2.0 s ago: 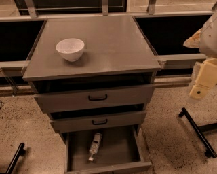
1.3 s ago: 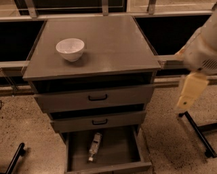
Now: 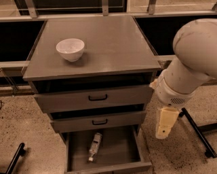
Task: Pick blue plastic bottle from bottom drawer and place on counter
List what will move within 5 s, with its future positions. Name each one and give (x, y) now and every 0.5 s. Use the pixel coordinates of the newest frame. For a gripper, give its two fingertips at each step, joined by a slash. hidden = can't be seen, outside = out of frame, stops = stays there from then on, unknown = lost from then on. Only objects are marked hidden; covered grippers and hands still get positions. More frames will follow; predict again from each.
robot gripper: (150, 86)/(161, 137) (149, 85)/(162, 137) (146, 92)/(163, 143) (141, 103)/(165, 151) (130, 111)/(159, 155) (117, 120)/(150, 160) (115, 120)/(149, 158) (100, 125)/(136, 151) (97, 126)/(134, 150) (94, 133)/(132, 150) (92, 136)/(129, 145)

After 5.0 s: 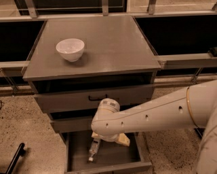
robot gripper: (92, 136)/(129, 145) (91, 136)/(127, 145) (89, 138)/(122, 149) (87, 141)/(119, 154) (88, 140)/(118, 154) (89, 144)/(116, 160) (90, 145)/(116, 162) (89, 142)/(113, 157) (87, 143)/(110, 156) (86, 145)/(108, 156) (86, 146)/(106, 155)

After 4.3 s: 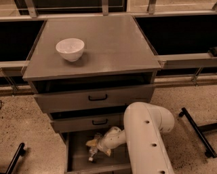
clear plastic bottle with blue-white label: (95, 146) (95, 146) (95, 146) (95, 146) (96, 146) (96, 146) (96, 148) (97, 151) (98, 150) (98, 149) (98, 147)
robot gripper: (86, 144)/(109, 156) (86, 146)/(107, 156) (85, 147)/(104, 155) (86, 148)/(102, 155) (87, 149)/(101, 155) (88, 150)/(99, 156) (89, 151)/(98, 158) (89, 154)/(97, 161) (91, 152)/(97, 161) (91, 150)/(97, 159) (91, 149)/(96, 157)

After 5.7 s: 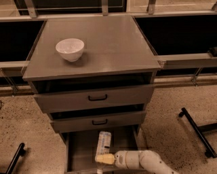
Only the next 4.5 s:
clear plastic bottle with blue-white label: (103, 151) (95, 160) (93, 153) (95, 137) (96, 115) (101, 96) (112, 87) (122, 74) (123, 60) (120, 51)
robot gripper: (96, 158)/(99, 162) (89, 170)/(92, 171) (86, 164)/(90, 164) (86, 150)/(90, 148) (88, 130)/(93, 126) (94, 111)/(102, 106) (107, 103)/(121, 99) (116, 87)/(133, 85) (117, 71)/(135, 71) (113, 60)/(131, 61)

